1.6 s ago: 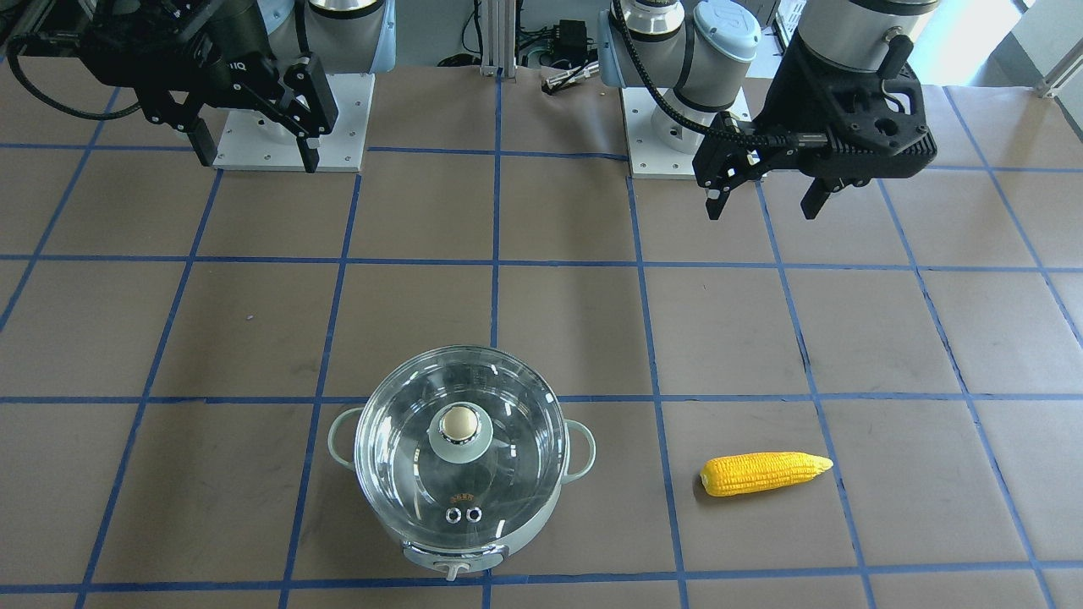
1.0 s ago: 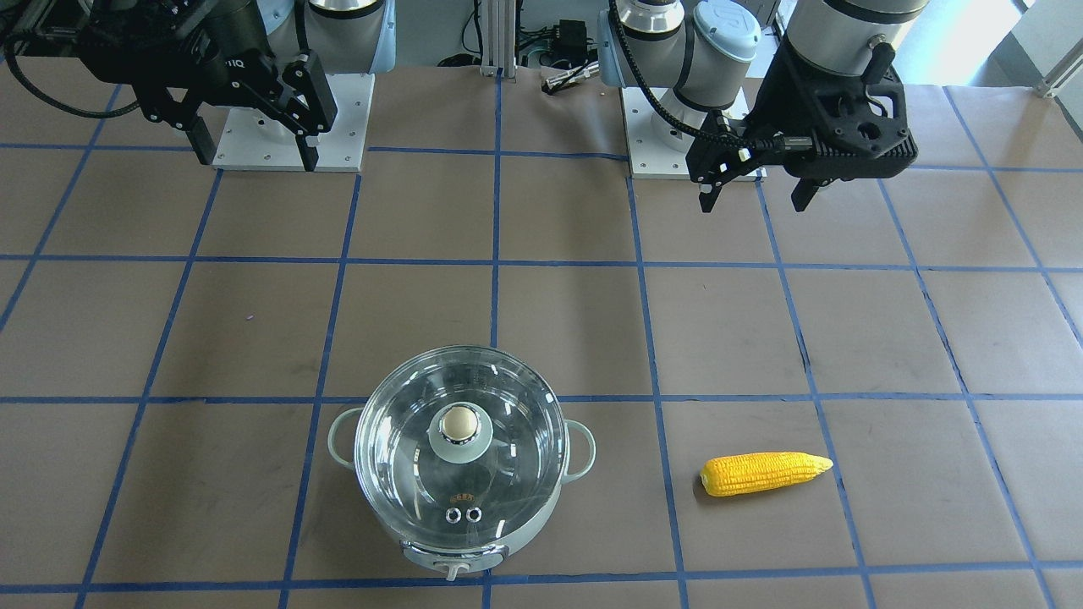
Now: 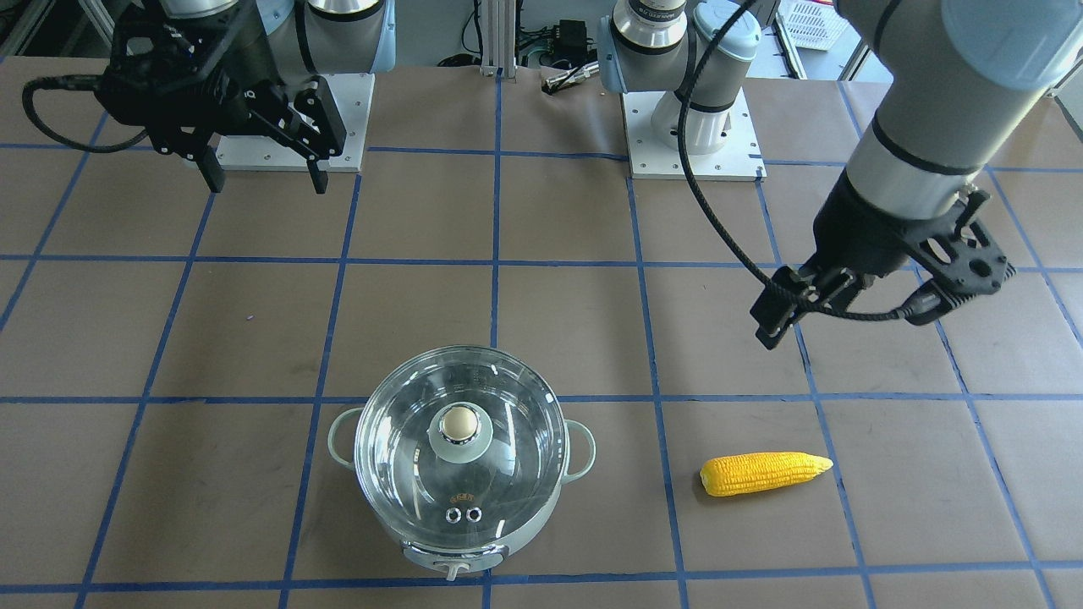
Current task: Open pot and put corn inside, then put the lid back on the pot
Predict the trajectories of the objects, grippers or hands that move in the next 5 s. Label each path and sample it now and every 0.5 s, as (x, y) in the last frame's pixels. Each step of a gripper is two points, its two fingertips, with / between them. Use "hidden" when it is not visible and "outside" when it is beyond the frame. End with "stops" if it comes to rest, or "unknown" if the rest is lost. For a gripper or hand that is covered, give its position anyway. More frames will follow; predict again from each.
robot's left gripper: (829, 301)/(765, 333) (829, 369)/(798, 427) (834, 369)/(819, 434) (847, 370)/(850, 440) (842, 375)/(850, 445) (815, 387)/(831, 459) (776, 421)/(795, 489) (775, 429)/(797, 494) (764, 430)/(783, 493) (758, 431)/(775, 492) (748, 439)/(761, 495)
robot's right gripper: (322, 193)/(227, 190) (350, 300)/(251, 298) (480, 381)/(392, 378) (505, 416)/(425, 411) (492, 428)/(422, 420) (492, 434)/(426, 424) (479, 438)/(433, 431) (476, 441)/(433, 434) (484, 441)/(429, 433) (481, 449)/(433, 442) (478, 450)/(437, 444)

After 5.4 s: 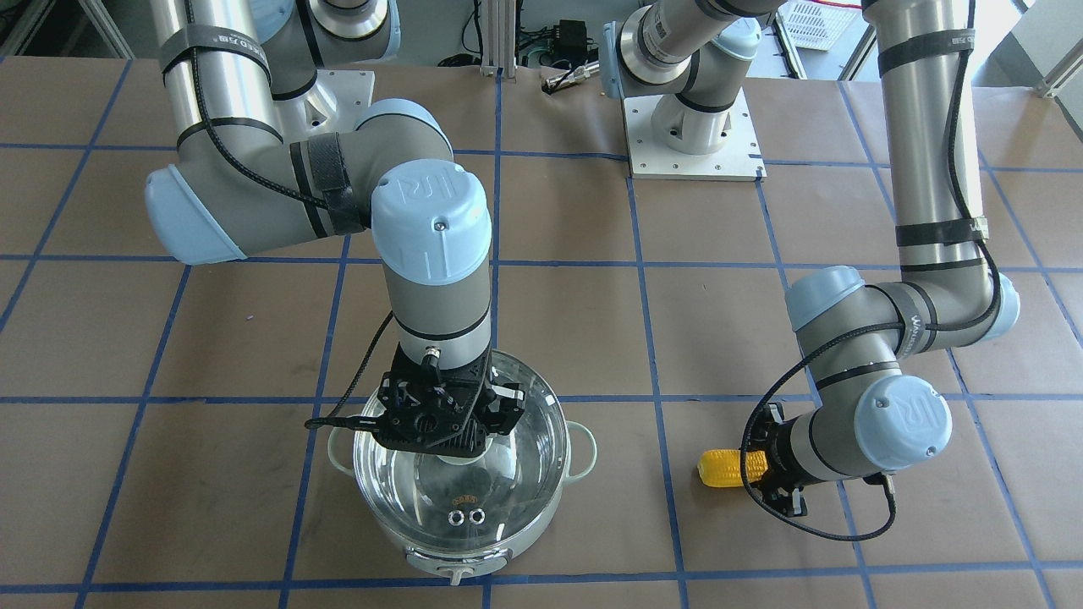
glass pot lid: (462, 448) (419, 397) (366, 317) (310, 230) (286, 195) (284, 195) (284, 195) (284, 195) (283, 196) (281, 198) (312, 254)
yellow corn cob: (761, 467) (756, 445) (707, 425) (646, 407) (560, 418) (510, 431) (493, 433) (475, 435) (466, 446) (457, 457) (455, 460)
robot's left gripper: (745, 446)/(755, 490) (739, 443)/(746, 474) (725, 404)/(731, 438) (641, 395)/(644, 425) (539, 400)/(539, 429) (492, 430)/(496, 458) (464, 425)/(468, 452) (461, 425)/(464, 452) (460, 412)/(467, 464) (461, 392)/(468, 465) (487, 346)/(476, 420)
robot's right gripper: (478, 448)/(435, 442) (453, 403)/(406, 400) (333, 256)/(281, 253) (309, 181)/(258, 177) (304, 178)/(254, 175) (304, 177)/(254, 174) (304, 178)/(254, 174) (304, 178)/(254, 175) (304, 178)/(253, 175) (303, 180)/(252, 177) (281, 209)/(230, 205)

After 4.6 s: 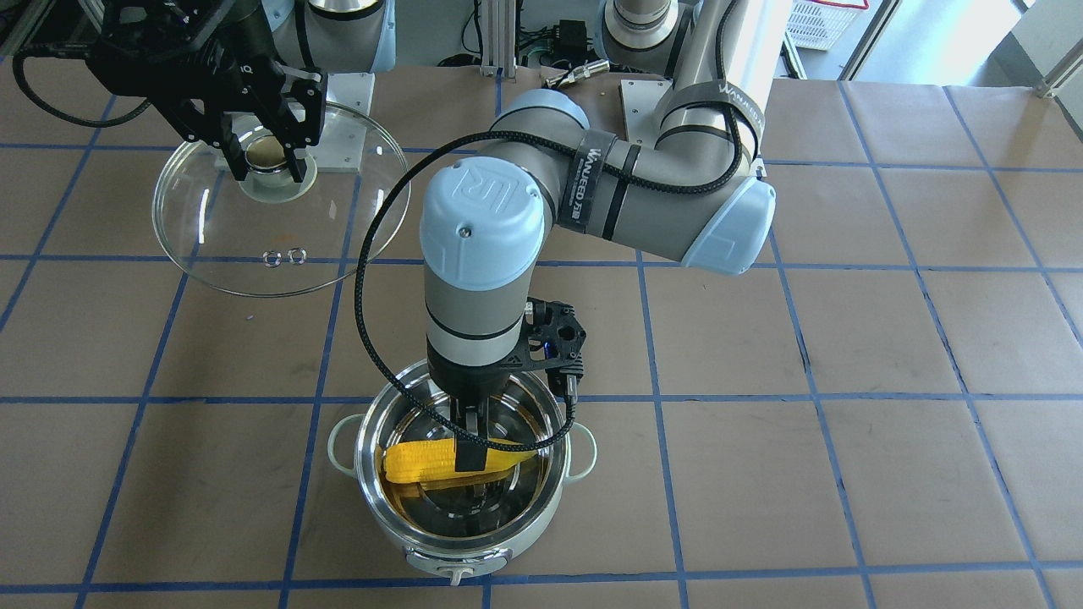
glass pot lid: (281, 198) (322, 272) (363, 345) (415, 398) (468, 432) (464, 437) (461, 441) stops
robot's left gripper: (464, 385)/(468, 460) (507, 335)/(493, 408) (633, 298)/(616, 365) (763, 263)/(734, 322) (828, 229)/(780, 279) (835, 230)/(774, 270) (846, 228)/(774, 261) (852, 221)/(777, 250) (852, 214)/(770, 235) (825, 213)/(743, 226) (820, 201)/(738, 214)
robot's right gripper: (301, 181)/(250, 178) (279, 234)/(226, 230) (358, 347)/(308, 343) (480, 401)/(436, 398) (489, 427)/(446, 423) (478, 437)/(437, 429) (476, 440)/(435, 431) (477, 446)/(436, 438) stops

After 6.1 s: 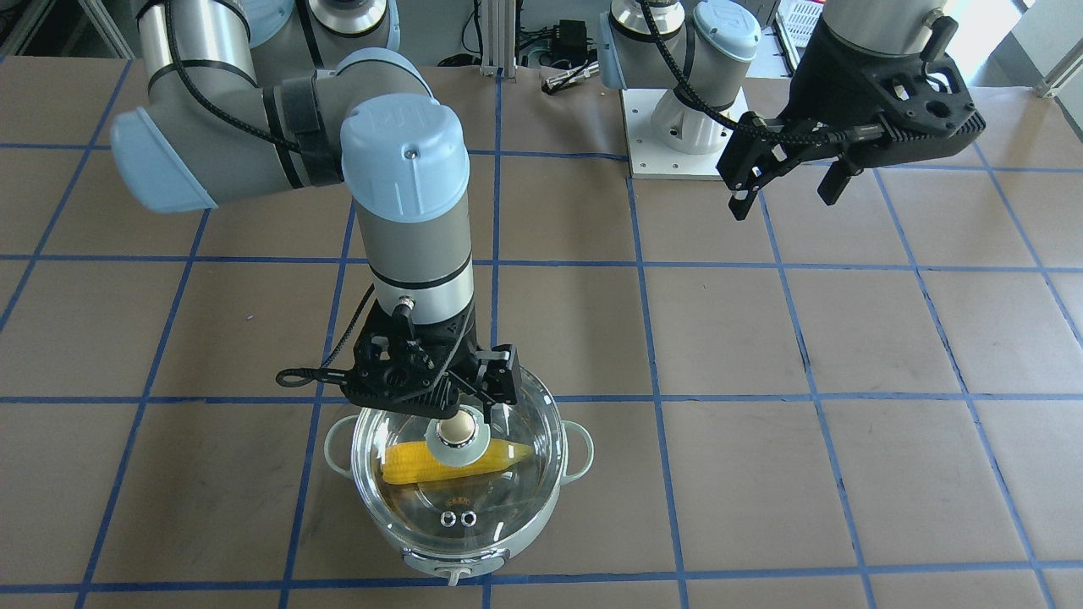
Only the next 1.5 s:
robot's right gripper: (483, 417)/(401, 402) (404, 287)/(319, 272) (354, 172)/(269, 158) (351, 161)/(265, 147)

